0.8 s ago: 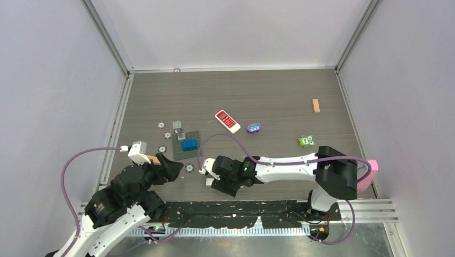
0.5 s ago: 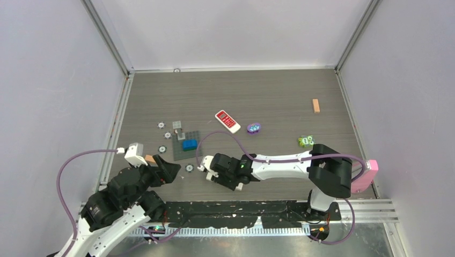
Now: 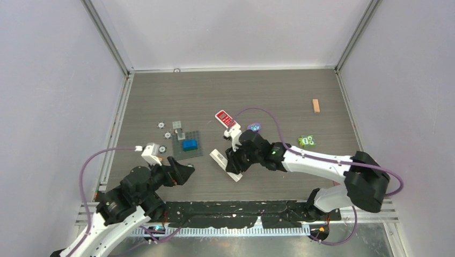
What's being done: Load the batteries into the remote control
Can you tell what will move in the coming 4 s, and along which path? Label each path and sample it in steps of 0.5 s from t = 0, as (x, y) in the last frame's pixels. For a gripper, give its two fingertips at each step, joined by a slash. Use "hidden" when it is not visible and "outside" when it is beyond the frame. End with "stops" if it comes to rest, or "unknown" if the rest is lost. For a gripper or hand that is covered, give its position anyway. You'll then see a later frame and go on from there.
slim white remote control: (226, 165) (218, 168) (217, 167) (216, 165) (215, 148) (215, 139) stops
robot's left gripper: (179, 168)/(194, 167) (206, 157)/(213, 161) (211, 154)/(214, 157) (212, 153)/(213, 154) (205, 134)/(209, 132) (209, 127)/(213, 125) (202, 131)/(216, 125) (205, 129)/(226, 127) (180, 145)/(198, 150)
robot's right gripper: (227, 170)/(231, 166) (219, 172)/(222, 170) (220, 172)/(221, 170) (218, 169)/(223, 165) (245, 155)/(261, 156) (251, 159)/(268, 161) (252, 159)/(268, 161) (264, 155)/(284, 157) (321, 143)/(338, 148)

